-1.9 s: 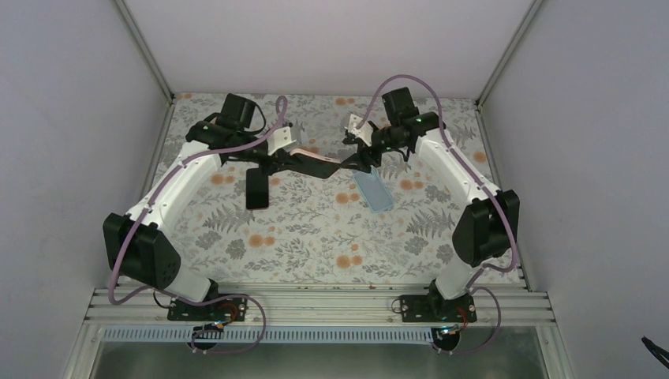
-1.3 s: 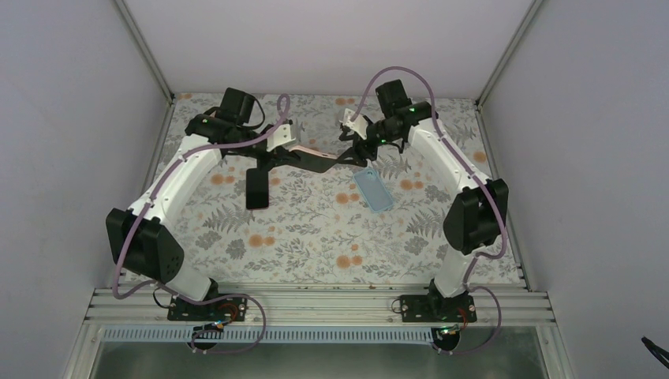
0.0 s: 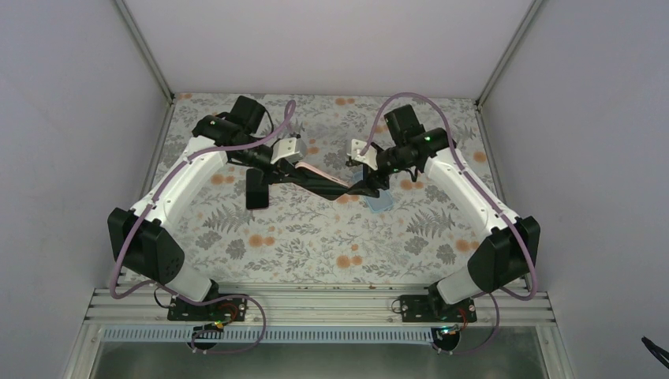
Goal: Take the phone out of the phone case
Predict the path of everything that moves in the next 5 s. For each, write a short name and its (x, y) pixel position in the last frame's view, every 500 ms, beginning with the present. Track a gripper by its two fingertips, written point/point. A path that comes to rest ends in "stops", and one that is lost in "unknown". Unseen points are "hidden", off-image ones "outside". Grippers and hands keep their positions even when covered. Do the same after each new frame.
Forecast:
black-screened phone: (321, 182) (321, 182) (321, 182) (321, 182) (318, 179) (312, 176) (310, 180) (308, 184) (306, 172) (322, 116) (332, 78)
pink phone case: (322, 180) (322, 180) (322, 180) (322, 180) (319, 177) (313, 173) (310, 177) (308, 182) (306, 170) (323, 115) (333, 78)
robot's left gripper: (307, 177)/(307, 180) (307, 176)/(306, 179) (307, 176)/(306, 179) (307, 176)/(306, 179) (305, 175)/(305, 177) (302, 170)/(302, 173) (297, 178)/(296, 181) (299, 181)/(299, 184) (296, 147)/(302, 175) (290, 101)/(311, 135) (313, 88)/(339, 115)
robot's right gripper: (348, 192)/(349, 164) (350, 188)/(351, 161) (351, 187)/(352, 161) (351, 188)/(352, 162) (348, 183)/(351, 157) (342, 171)/(347, 147) (322, 188)/(322, 165) (317, 190)/(312, 170) (308, 181)/(308, 180) (343, 119)/(344, 119) (341, 80)/(342, 80)

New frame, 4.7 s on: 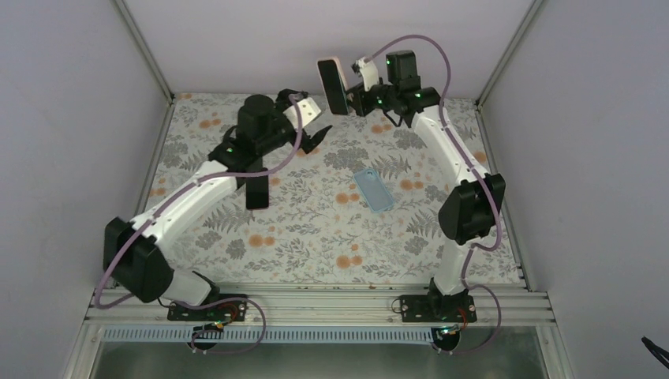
black-screened phone: (332, 86) (332, 73) (331, 66) (327, 64) (324, 59) (325, 51) (325, 51) (315, 65) (295, 93) (296, 128) (306, 165)
pink phone case: (333, 86) (333, 73) (332, 66) (329, 64) (326, 59) (327, 51) (328, 51) (338, 63) (369, 84) (387, 119) (401, 159)
robot's left gripper: (307, 94)/(330, 126) (315, 78)/(343, 103) (320, 76)/(348, 99) (316, 70)/(345, 89) (303, 72)/(328, 86) (307, 72)/(323, 81) (316, 72)/(321, 75) (309, 86)/(313, 89) (278, 97)/(279, 98) (287, 173)/(287, 174) (301, 186)/(301, 189)
robot's right gripper: (342, 96)/(343, 96) (341, 82)/(342, 82) (339, 81)/(340, 80) (338, 75)/(339, 75) (328, 75)/(329, 75) (323, 74)/(325, 73) (324, 71)/(326, 71) (324, 82)/(325, 81) (387, 92)/(388, 91) (409, 153)/(410, 153) (415, 198)/(416, 198)

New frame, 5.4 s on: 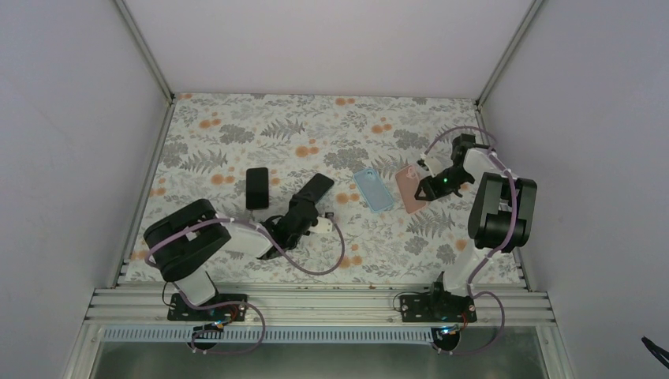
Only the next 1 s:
robot's left gripper: (312, 193)/(310, 209) (328, 185)/(327, 218) (236, 119)/(259, 143)
robot's right gripper: (417, 197)/(425, 195) (422, 180)/(446, 169) (415, 161)/(441, 146)

